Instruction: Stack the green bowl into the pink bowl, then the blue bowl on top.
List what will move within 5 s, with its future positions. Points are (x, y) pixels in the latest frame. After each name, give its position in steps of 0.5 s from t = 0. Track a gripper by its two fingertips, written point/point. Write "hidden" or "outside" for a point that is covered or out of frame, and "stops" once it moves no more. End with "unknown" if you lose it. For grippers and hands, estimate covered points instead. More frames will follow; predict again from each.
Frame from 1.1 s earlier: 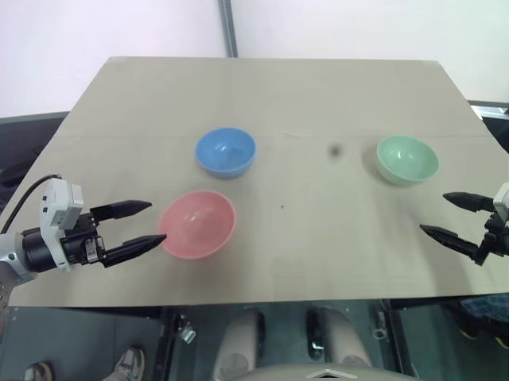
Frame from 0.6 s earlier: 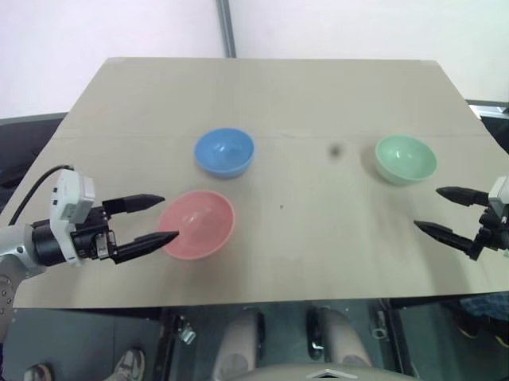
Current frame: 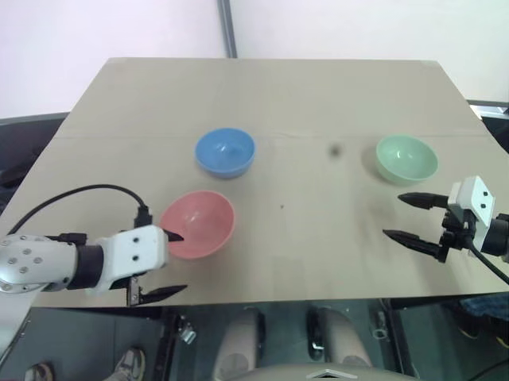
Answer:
pink bowl: (197, 225) (201, 219) (234, 202) (292, 191) (300, 197) (300, 201) (301, 200) (306, 198) (311, 195) stops
green bowl: (406, 160) (407, 160) (408, 160) (404, 159) (397, 156) (399, 153) (399, 145) (363, 166) (326, 187) (320, 192) (320, 192)
left gripper: (185, 239)/(188, 286) (202, 243)/(204, 255) (233, 230)/(236, 237) (278, 211)/(279, 222) (266, 193)/(265, 219) (231, 169)/(245, 208) (226, 178)/(236, 219) (218, 165)/(231, 202) (209, 151)/(226, 184) (215, 145)/(230, 178) (220, 142)/(234, 175)
right gripper: (397, 197)/(382, 230) (393, 199)/(379, 235) (387, 199)/(374, 239) (390, 194)/(373, 230) (397, 166)/(375, 195) (393, 153)/(376, 176) (385, 157)/(374, 167) (348, 161)/(338, 184) (311, 165)/(301, 201) (325, 164)/(310, 197) (335, 165)/(315, 191)

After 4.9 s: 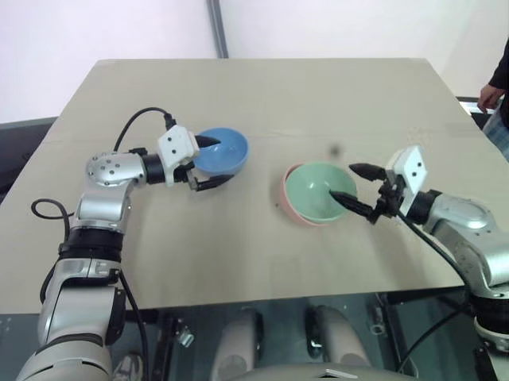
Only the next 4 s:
pink bowl: (312, 194) (313, 194) (305, 193) stops
green bowl: (320, 192) (320, 192) (307, 187) (305, 187) (303, 187) (308, 187) (304, 188) stops
blue bowl: (220, 153) (220, 153) (220, 153) (220, 153) (217, 153) (236, 147) (293, 179) (302, 186) (302, 185)
left gripper: (221, 141)/(235, 175) (216, 144)/(231, 176) (212, 144)/(229, 176) (205, 147)/(221, 180) (217, 159)/(221, 189) (235, 169)/(239, 175) (291, 175)/(284, 194) (269, 165)/(268, 197) (216, 152)/(233, 187)
right gripper: (348, 166)/(328, 191) (281, 162)/(262, 190) (278, 162)/(261, 190) (326, 145)/(307, 176) (386, 162)/(366, 197) (391, 164)/(368, 198) (404, 167)/(378, 200) (400, 167)/(375, 200) (388, 167)/(367, 202)

